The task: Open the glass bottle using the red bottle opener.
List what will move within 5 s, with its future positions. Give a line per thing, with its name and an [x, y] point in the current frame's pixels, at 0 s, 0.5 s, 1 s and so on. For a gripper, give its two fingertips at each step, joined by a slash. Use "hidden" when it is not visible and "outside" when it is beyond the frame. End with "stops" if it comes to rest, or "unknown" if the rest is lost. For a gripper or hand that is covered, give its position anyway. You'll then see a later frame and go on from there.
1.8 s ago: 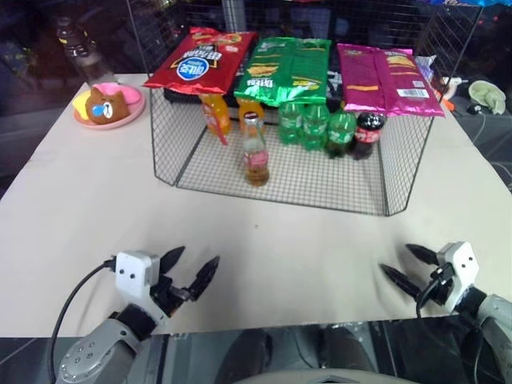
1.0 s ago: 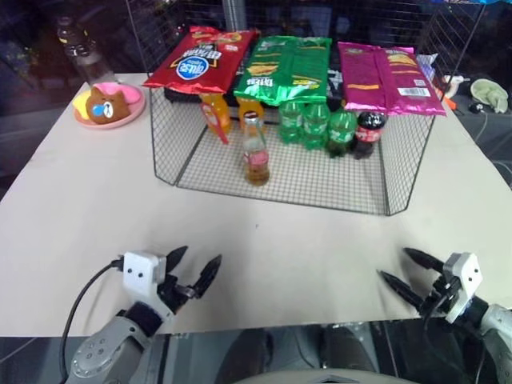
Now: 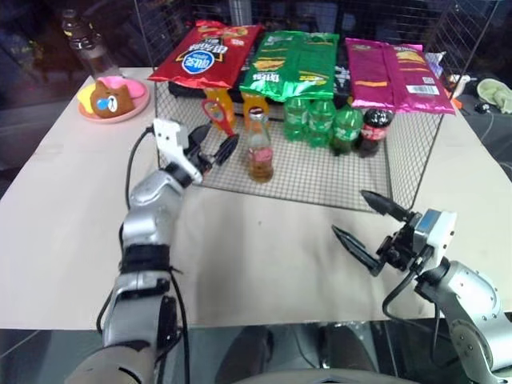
red bottle opener: [218, 117] [216, 116] [211, 116] [211, 117] [212, 118] [212, 120] [212, 122] [237, 144] [276, 171] [297, 186] [309, 190]
glass bottle: [260, 150] [257, 149] [255, 149] [255, 149] [255, 149] [255, 149] [255, 149] [255, 148] [254, 147] stops
metal bottle cap: [256, 112] [252, 111] [250, 111] [250, 111] [250, 111] [250, 111] [250, 111] [250, 110] [249, 109] [244, 110] [244, 110]
left gripper: [211, 124]/[238, 134] [212, 117]/[241, 125] [205, 114]/[235, 120] [206, 114]/[236, 118] [212, 117]/[234, 118] [217, 121]/[232, 121] [222, 126]/[230, 124] [248, 149]/[255, 149] [287, 177]/[292, 180] [303, 187]/[307, 193] [302, 181]/[303, 190]
right gripper: [332, 226]/[361, 191] [333, 221]/[364, 189] [331, 220]/[363, 189] [331, 219]/[363, 189] [330, 220]/[362, 189] [328, 221]/[359, 190] [326, 222]/[355, 191] [305, 225]/[327, 197] [280, 231]/[295, 205] [271, 230]/[282, 211] [287, 225]/[295, 214]

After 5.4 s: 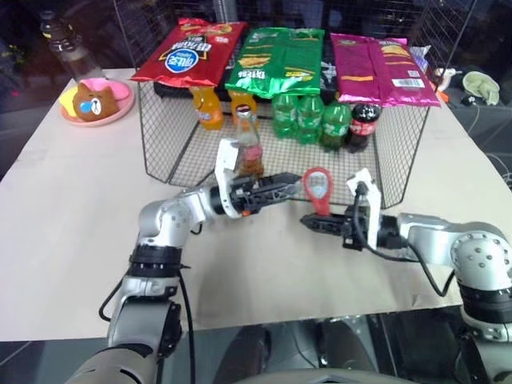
red bottle opener: [318, 193] [360, 189] [378, 186] [378, 184] [377, 182] [374, 181] [372, 182] [370, 183] [368, 183] [366, 182] [342, 177]
glass bottle: [250, 146] [255, 146] [258, 146] [255, 148] [262, 164] [282, 197] [283, 199] stops
metal bottle cap: [244, 110] [250, 109] [253, 108] [250, 111] [257, 129] [282, 160] [283, 165] [284, 169] [284, 170] [284, 170] [289, 170]
left gripper: [302, 177]/[301, 188] [258, 149]/[279, 164] [239, 138]/[271, 150] [248, 143]/[279, 147] [256, 156]/[285, 162] [278, 182]/[308, 199] [278, 177]/[310, 200] [278, 171]/[312, 200] [280, 168]/[307, 192] [280, 170]/[302, 183] [284, 169]/[303, 181]
right gripper: [300, 221]/[305, 217] [337, 211]/[342, 208] [353, 206]/[358, 203] [353, 204]/[357, 201] [353, 200]/[358, 197] [354, 193]/[361, 190] [354, 194]/[360, 190] [353, 195]/[359, 191] [351, 194]/[357, 190] [350, 194]/[356, 190] [333, 181]/[337, 176]

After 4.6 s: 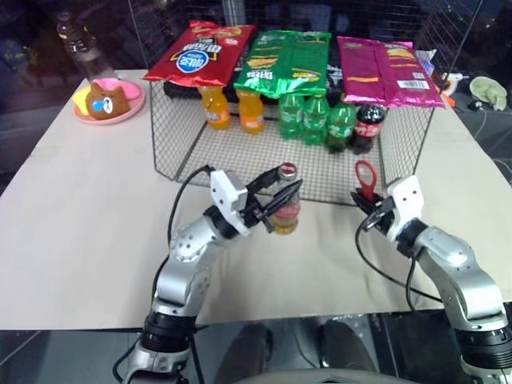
red bottle opener: [366, 182] [336, 176] [306, 171] [304, 169] [302, 167] [305, 163] [321, 148] [338, 133] [343, 162] [343, 190] [339, 212]
metal bottle cap: [288, 170] [289, 170] [290, 170] [291, 170] [293, 169] [291, 175] [276, 204] [261, 233] hidden hidden hidden
left gripper: [282, 168]/[302, 180] [284, 169]/[303, 181] [286, 170]/[304, 182] [286, 170]/[303, 181] [287, 171]/[304, 182] [286, 171]/[304, 184] [282, 173]/[306, 190] [278, 174]/[308, 197] [275, 184]/[303, 209] [252, 201]/[279, 225] [216, 221]/[244, 242]
right gripper: [350, 193]/[356, 189] [328, 178]/[333, 172] [306, 164]/[310, 156] [305, 157]/[307, 149] [304, 149]/[307, 142] [307, 142]/[310, 135] [324, 130]/[328, 123] [341, 118]/[346, 110] [339, 162]/[348, 155] [348, 204]/[361, 192] [365, 238]/[381, 217]

